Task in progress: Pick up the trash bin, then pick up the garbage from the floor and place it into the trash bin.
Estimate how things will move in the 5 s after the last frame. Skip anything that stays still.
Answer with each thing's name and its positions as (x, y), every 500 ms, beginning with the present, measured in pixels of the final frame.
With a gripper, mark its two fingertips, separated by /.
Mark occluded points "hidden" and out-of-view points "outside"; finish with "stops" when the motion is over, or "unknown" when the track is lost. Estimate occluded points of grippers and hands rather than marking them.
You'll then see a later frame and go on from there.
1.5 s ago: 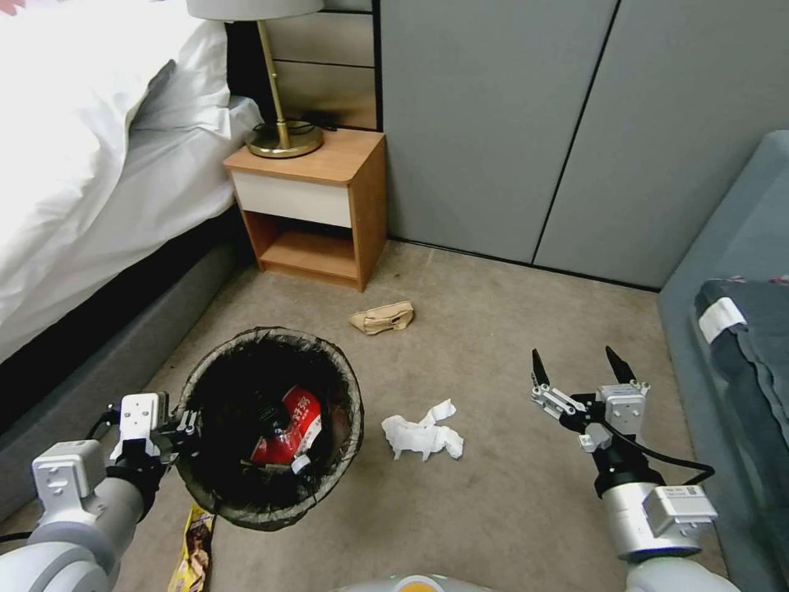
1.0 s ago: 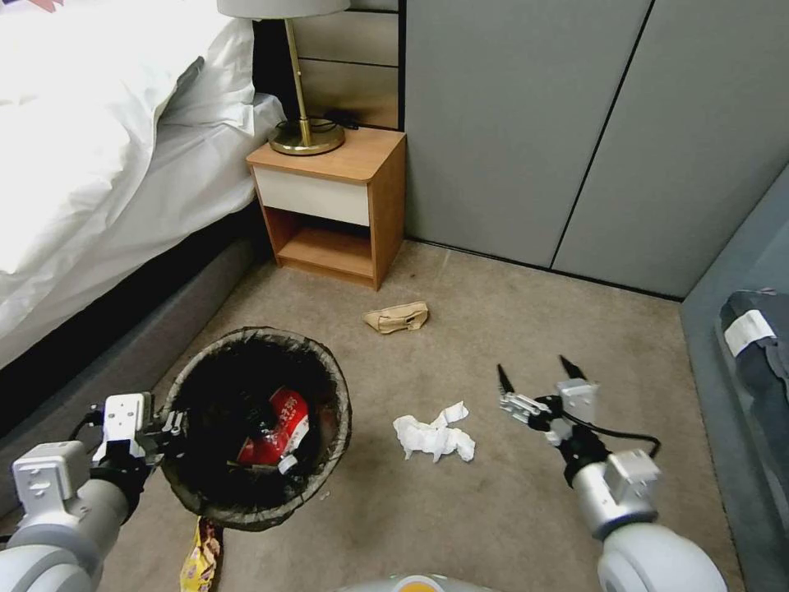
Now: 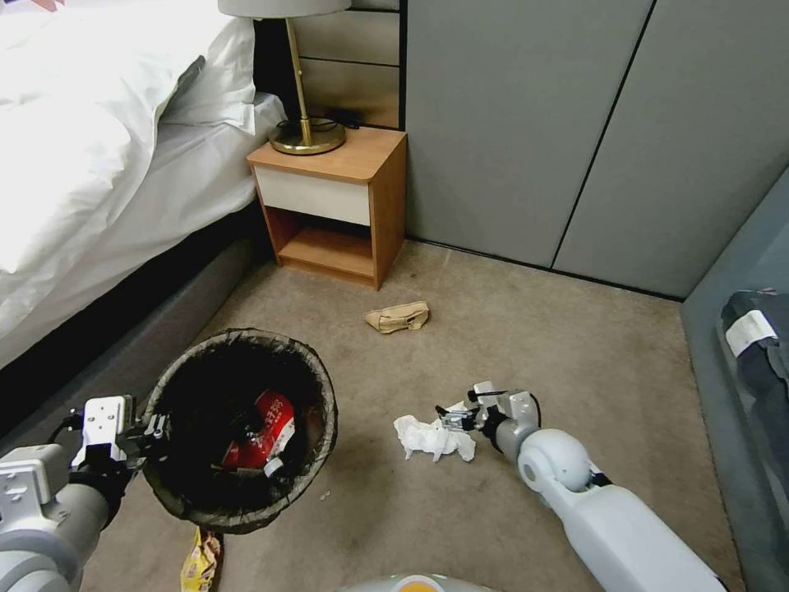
black lined trash bin: (240, 430) (241, 432) (242, 433) (243, 434) (244, 435) (244, 437) (244, 437) (244, 437) (250, 438) (256, 440) (256, 440)
crumpled white tissue: (435, 434) (435, 434) (435, 434) (435, 434) (435, 434) (436, 433) (438, 429) (443, 405) (415, 314) (317, 298) (241, 356)
robot's left gripper: (168, 397)/(169, 397) (170, 398)/(171, 398) (170, 399)/(171, 399) (170, 399)/(171, 399) (172, 401)/(173, 400) (173, 402)/(174, 402) (173, 402)/(174, 402) (172, 401)/(173, 401) (182, 401)/(183, 401) stops
robot's right gripper: (478, 395)/(439, 406) (463, 405)/(425, 416) (453, 411)/(416, 422) (459, 419)/(422, 429) (461, 426)/(424, 436) (453, 430)/(428, 438) (443, 433)/(438, 435) (444, 403)/(443, 403) (443, 297)/(443, 297) (318, 277)/(318, 278) (251, 357)/(251, 357)

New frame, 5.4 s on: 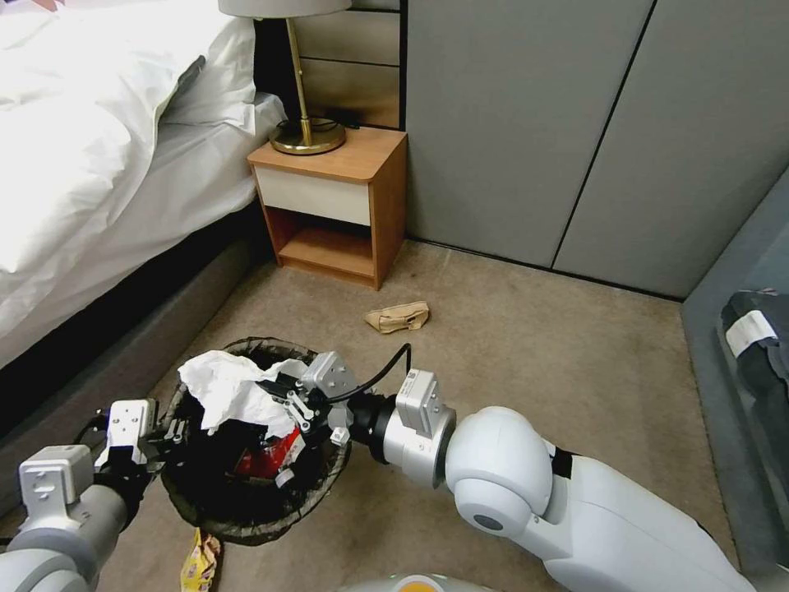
crumpled white tissue: (244, 391) (255, 402) (290, 404) (320, 380) (335, 356) (346, 335) (318, 366) (296, 407) (290, 430) (288, 433) (295, 435)
robot's right gripper: (261, 381)/(261, 381) (274, 389)/(269, 394) (282, 383)/(249, 422) (299, 358)/(245, 419) (361, 281)/(299, 326) (322, 287)/(260, 343) (274, 323)/(211, 391) (277, 381)/(213, 439) (274, 414)/(205, 465) (281, 409)/(212, 457) (292, 427)/(224, 474)

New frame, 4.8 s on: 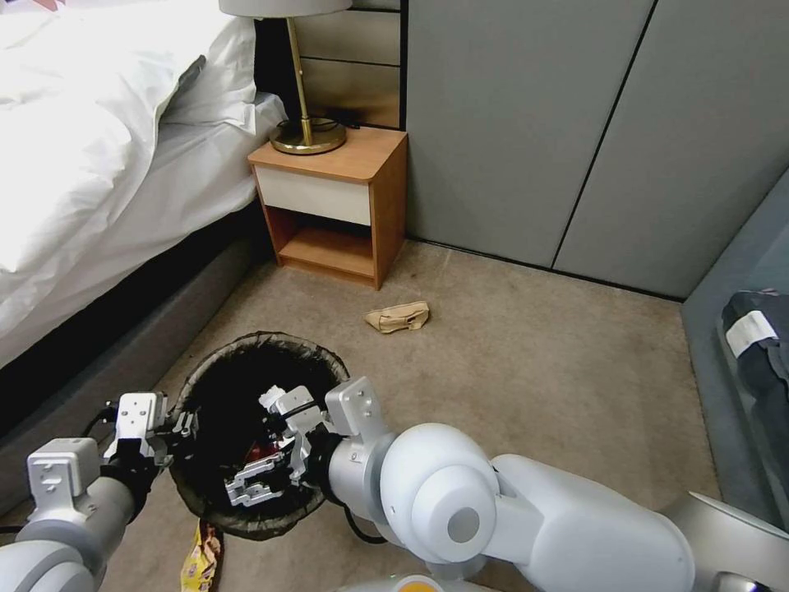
crumpled white tissue: (293, 433) (299, 438) (300, 442) (300, 445) (303, 446) (312, 445) (313, 444) (311, 445) (310, 446) (307, 446) (301, 446)
robot's right gripper: (291, 426)/(223, 472) (296, 439)/(227, 483) (294, 454)/(221, 495) (299, 456)/(226, 491) (303, 445)/(230, 479) (317, 442)/(242, 472) (308, 442)/(228, 462) (304, 445)/(221, 456) (306, 439)/(225, 444) (307, 435)/(228, 437) (319, 387)/(248, 404)

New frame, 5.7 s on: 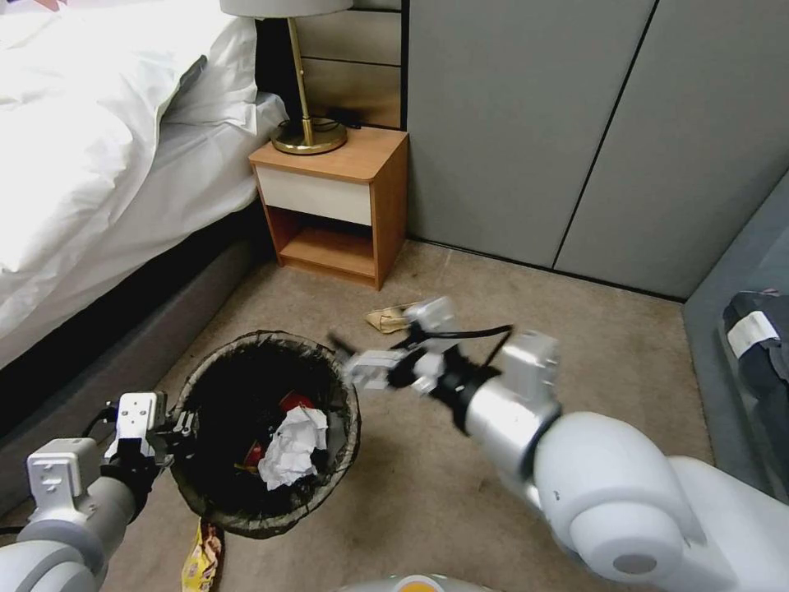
black lined trash bin: (265, 433) (265, 434) (264, 435) (260, 435) (264, 432) (265, 430) (266, 429) (263, 428) (254, 429) (246, 429) (238, 431)
crumpled white tissue: (293, 446) (294, 448) (293, 449) (287, 449) (291, 445) (292, 443) (294, 441) (291, 440) (284, 441) (276, 441) (269, 443)
brown paper bag: (398, 317) (398, 317) (398, 317) (398, 317) (399, 319) (398, 333) (398, 347) (397, 361) (396, 375) (396, 390) (396, 398)
robot's left gripper: (198, 393)/(199, 393) (199, 395)/(200, 395) (198, 398)/(199, 398) (191, 399)/(192, 399) (194, 396)/(194, 396) (195, 395)/(196, 394) (196, 392)/(197, 392) (196, 393)/(197, 393) (194, 394)/(195, 394) (180, 395)/(181, 395) (161, 397)/(162, 397)
robot's right gripper: (392, 312)/(328, 341) (551, 277)/(482, 289) (621, 307)/(545, 311) (623, 329)/(548, 328) (624, 333)/(548, 331) (612, 338)/(538, 336) (603, 342)/(531, 340) (600, 343)/(528, 342) (594, 346)/(523, 346) (546, 343)/(490, 336) (481, 346)/(437, 335)

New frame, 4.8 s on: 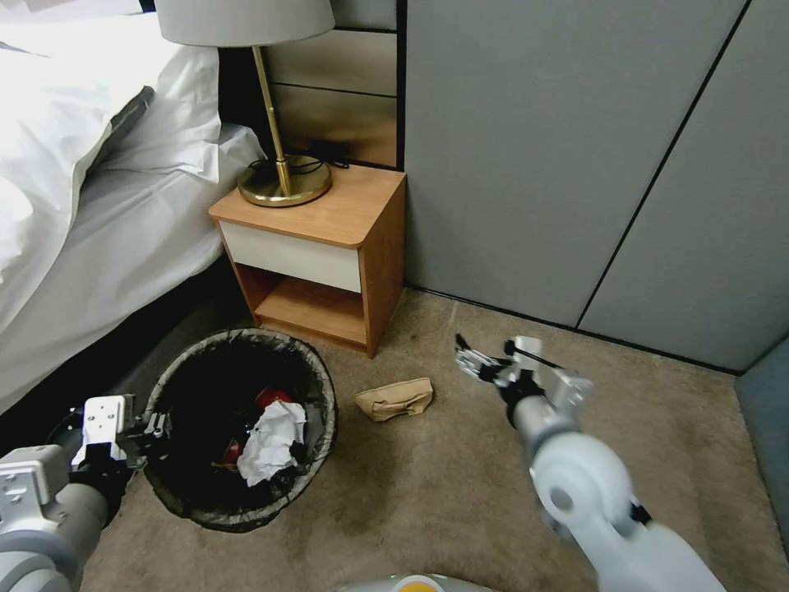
crumpled white tissue: (271, 442) (266, 445) (266, 448) (268, 450) (270, 453) stops
robot's right gripper: (502, 345)/(454, 336) (461, 358)/(420, 341) (452, 373)/(415, 351) (448, 380)/(413, 358) (441, 390)/(407, 368) (437, 403)/(405, 380) (431, 411)/(398, 389) (425, 416)/(395, 395) (416, 414)/(397, 401) (405, 410)/(403, 408) (421, 390)/(420, 389)

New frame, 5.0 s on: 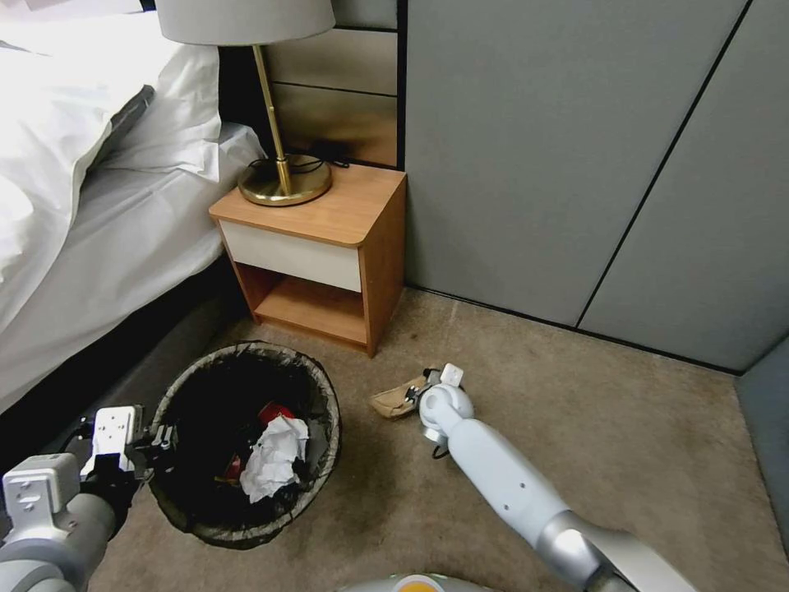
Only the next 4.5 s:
brown paper bag: (406, 396) (412, 320) (394, 289) (341, 326) (288, 362) (270, 388) (275, 409) (281, 429) stops
robot's right gripper: (421, 390)/(420, 389) (428, 306)/(427, 306) (408, 258)/(408, 258) (324, 302)/(324, 302) (280, 358)/(280, 359) (273, 382)/(266, 390) (269, 378)/(232, 421) (289, 359)/(235, 418) (355, 265)/(293, 313) (497, 257)/(434, 284)

